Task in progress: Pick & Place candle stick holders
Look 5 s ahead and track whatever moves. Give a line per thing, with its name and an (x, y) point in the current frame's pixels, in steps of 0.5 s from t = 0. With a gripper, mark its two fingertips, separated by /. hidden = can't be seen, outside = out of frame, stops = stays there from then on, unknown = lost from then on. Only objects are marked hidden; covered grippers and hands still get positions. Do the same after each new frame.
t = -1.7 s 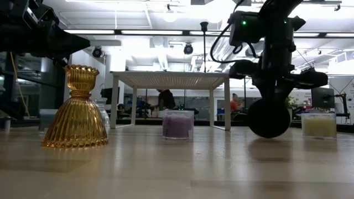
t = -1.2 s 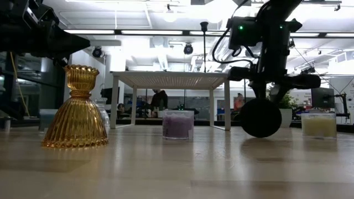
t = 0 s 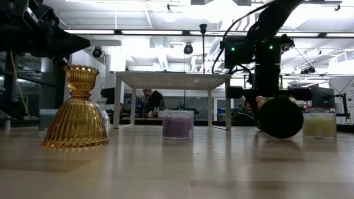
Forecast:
black candlestick holder: (275, 119) (273, 119) (273, 119) (275, 116) (275, 111) (271, 102) (255, 88) (237, 64) (216, 29) (213, 34) (209, 39)
robot's right gripper: (258, 124)/(269, 125) (261, 125)/(267, 125) (263, 126)/(266, 126) (262, 119)/(265, 119) (258, 100)/(260, 101) (252, 78)/(254, 79) (243, 60)/(245, 62) (227, 39)/(228, 41) (208, 2)/(209, 4) (202, 4)/(203, 6) (203, 13)/(204, 14)

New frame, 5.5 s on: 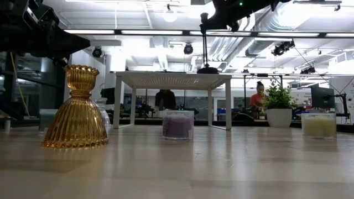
robot's right gripper: (203, 28)/(203, 28) (202, 32)/(203, 33) (202, 35)/(203, 35) (204, 37)/(207, 38) (206, 36)/(210, 37) (212, 35)/(217, 36) (216, 25)/(217, 28) (233, 30)/(232, 36) (262, 33)/(261, 42) (279, 37)/(277, 45) (276, 36)/(275, 44)

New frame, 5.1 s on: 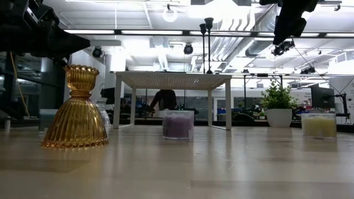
robot's left gripper: (88, 44)/(88, 44) (88, 44)/(88, 44) (87, 43)/(87, 43) (83, 40)/(83, 40) (75, 30)/(72, 26) (51, 19)/(36, 3) outside outside outside outside outside
robot's right gripper: (276, 36)/(275, 44) (275, 37)/(274, 45) (279, 35)/(275, 43) (274, 29)/(273, 32) (267, 0)/(265, 4) outside outside/(265, 2) outside/(266, 1) (268, 1)/(265, 4) (272, 5)/(269, 8) (270, 7)/(267, 9)

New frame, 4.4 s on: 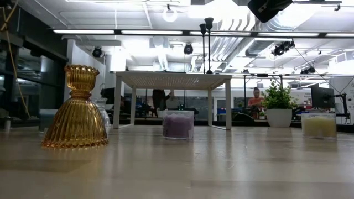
robot's right gripper: (272, 5)/(269, 8) (270, 7)/(267, 9) (270, 7)/(267, 9) (267, 9)/(265, 11) (267, 9)/(265, 11) (267, 9)/(265, 11) (266, 11)/(263, 13) (266, 11)/(263, 13) (259, 4)/(257, 6) outside outside

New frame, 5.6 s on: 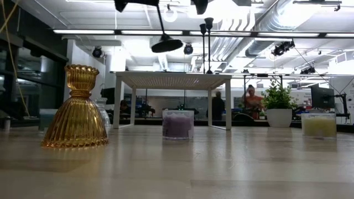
black candlestick holder: (162, 21) (174, 20) (175, 19) (174, 20) (173, 20) (168, 19) (164, 21) (170, 27) (179, 33) (177, 34) (175, 30)
robot's left gripper: (160, 1)/(160, 1) outside outside outside (169, 0)/outside (168, 3)/outside (151, 4)/outside (126, 10)/(128, 7) (117, 17)/(119, 17) (114, 19)/(116, 19) (113, 19)/(116, 18)
robot's right gripper: outside outside outside outside outside outside outside (164, 1)/(165, 3) (175, 16)/(176, 17) (174, 16)/(175, 17) (171, 7)/(172, 8)

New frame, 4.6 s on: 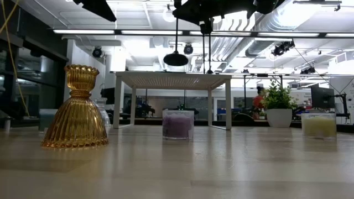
black candlestick holder: (176, 33) (174, 29) (195, 24) (213, 29) (214, 36) (215, 39) (215, 40) (216, 41) (217, 41) (217, 42) (213, 41)
robot's right gripper: (174, 13)/(175, 14) (171, 4)/(172, 6) outside (212, 9)/(214, 10) (213, 17)/(215, 17) (211, 24)/(213, 25) (210, 30)/(212, 30) (209, 34)/(211, 34) (207, 32)/(208, 33) (205, 32)/(207, 32) (203, 28)/(205, 29)

